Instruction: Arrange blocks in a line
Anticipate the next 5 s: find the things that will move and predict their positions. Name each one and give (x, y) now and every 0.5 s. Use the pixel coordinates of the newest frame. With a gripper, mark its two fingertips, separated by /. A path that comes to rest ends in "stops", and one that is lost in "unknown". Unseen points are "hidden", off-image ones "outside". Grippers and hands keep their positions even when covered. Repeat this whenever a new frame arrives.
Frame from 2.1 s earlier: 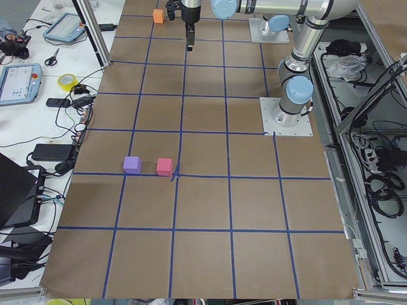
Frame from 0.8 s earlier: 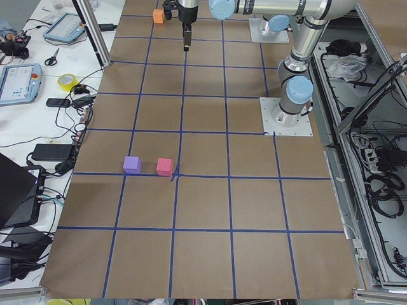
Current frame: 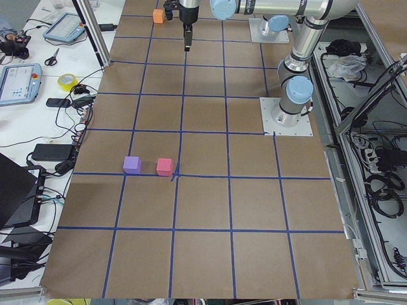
robot's right gripper: outside outside outside (163, 1)/outside (164, 9)/(167, 0) (162, 14)/(166, 6) (161, 18)/(164, 10) (159, 19)/(163, 11) stops

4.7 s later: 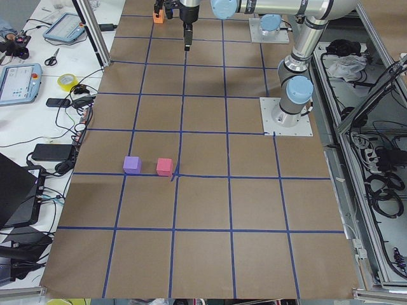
orange block: (158, 16) (158, 12) (157, 7) (158, 22) (159, 41) (162, 55) (165, 62) (167, 65) stops
robot's left gripper: (187, 51)/(186, 39) (187, 52)/(186, 39) (187, 52)/(186, 39) (187, 52)/(186, 39) (187, 52)/(186, 40) (187, 52)/(186, 40) (186, 51)/(185, 39) (187, 51)/(186, 39) (187, 51)/(186, 39) (186, 53)/(185, 41) (175, 63)/(174, 50)
robot's right gripper: (158, 19)/(161, 12) (158, 13)/(160, 9) (158, 7)/(160, 2) (156, 22)/(157, 17) (159, 43)/(159, 38) (164, 58)/(165, 52) (167, 65)/(168, 60) (168, 67)/(169, 61) (168, 64)/(170, 54) (172, 41)/(175, 32) (179, 21)/(181, 11)

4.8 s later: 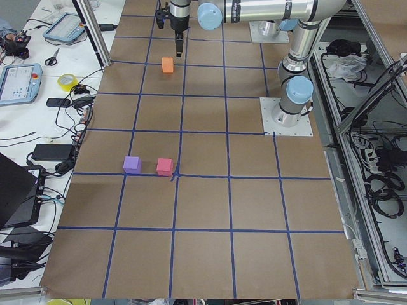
orange block: (167, 65) (167, 65) (167, 65) (167, 65) (167, 65) (167, 65) (167, 65) (164, 68) (160, 72) (150, 94) (147, 125)
robot's left gripper: (179, 57)/(178, 45) (169, 71)/(168, 59) (165, 66)/(164, 54) (167, 65)/(167, 55) (168, 67)/(167, 57) (168, 70)/(168, 60) (167, 70)/(167, 60) (166, 68)/(166, 62) (159, 77)/(159, 71) (149, 97)/(150, 90) (145, 129)/(147, 121)
robot's right gripper: (177, 27)/(179, 17) (181, 11)/outside (179, 5)/outside outside outside outside outside stops

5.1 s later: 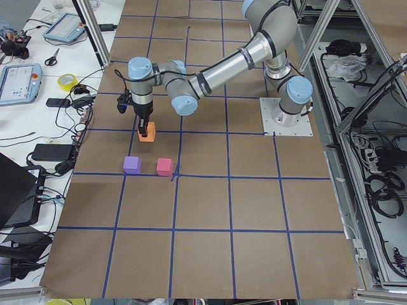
orange block: (147, 132) (147, 146) (147, 160) (147, 163) stops
robot's left gripper: (145, 136)/(146, 128) (143, 159)/(144, 149) (144, 167)/(145, 156) (145, 169)/(146, 158) (145, 169)/(146, 158) (145, 168)/(147, 157) (145, 168)/(147, 158) (146, 170)/(147, 160) stops

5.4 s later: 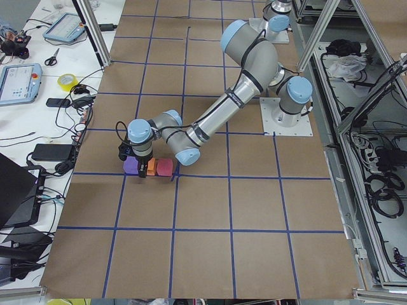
robot's left gripper: (145, 174)/(148, 158) (141, 159)/(145, 142) (157, 123)/(161, 105) (171, 81)/(174, 65) (178, 62)/(182, 49) (179, 61)/(183, 48) (179, 57)/(180, 44) (180, 53)/(180, 41) stops

